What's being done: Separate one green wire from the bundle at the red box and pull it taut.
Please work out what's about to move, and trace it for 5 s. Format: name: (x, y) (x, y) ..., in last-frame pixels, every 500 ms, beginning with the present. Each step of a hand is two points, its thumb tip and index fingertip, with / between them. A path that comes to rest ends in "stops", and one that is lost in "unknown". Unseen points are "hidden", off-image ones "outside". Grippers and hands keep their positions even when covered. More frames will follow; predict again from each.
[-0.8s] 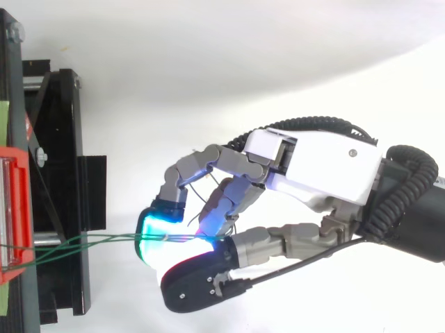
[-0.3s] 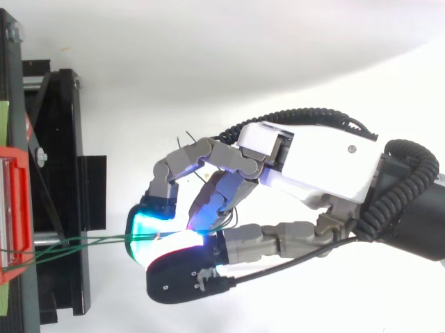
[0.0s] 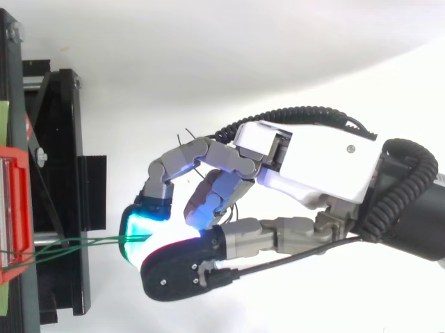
green wire: (145, 235) (139, 213) (139, 210) (130, 201) (122, 193) (120, 185) (121, 197) (124, 207) (127, 209) (131, 210) (134, 210)
green wire bundle: (139, 239) (132, 216) (132, 214) (125, 206) (117, 197) (116, 190) (117, 199) (120, 210) (123, 219) (124, 224) (125, 228)
robot hand: (144, 267)/(135, 264) (127, 239)/(121, 237) (131, 255)/(120, 237) (129, 228)/(120, 226) (127, 200)/(121, 215) (132, 177)/(123, 199) (130, 199)/(121, 207) (128, 219)/(119, 217) (130, 231)/(119, 221) (130, 236)/(121, 223) (132, 241)/(123, 224)

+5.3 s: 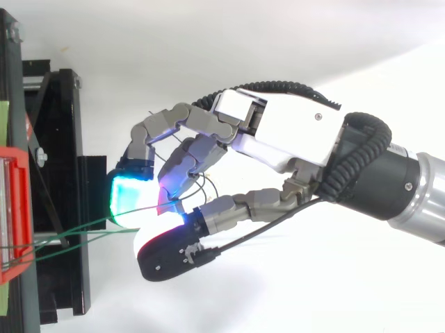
green wire: (135, 210) (130, 210) (129, 207) (128, 207) (128, 207) (129, 211) (130, 213) (139, 207) (141, 222) (140, 235) (140, 235)
green wire bundle: (127, 231) (124, 228) (122, 226) (122, 225) (122, 226) (122, 228) (101, 226) (99, 222) (103, 232) (104, 240) (104, 240)
robot hand: (138, 250)/(123, 225) (127, 213)/(122, 223) (124, 210)/(120, 220) (127, 212)/(120, 219) (128, 213)/(121, 220) (127, 216)/(120, 223) (129, 219)/(119, 223) (142, 212)/(134, 214) (145, 228)/(138, 225) (146, 242)/(138, 236) (146, 243)/(138, 237)

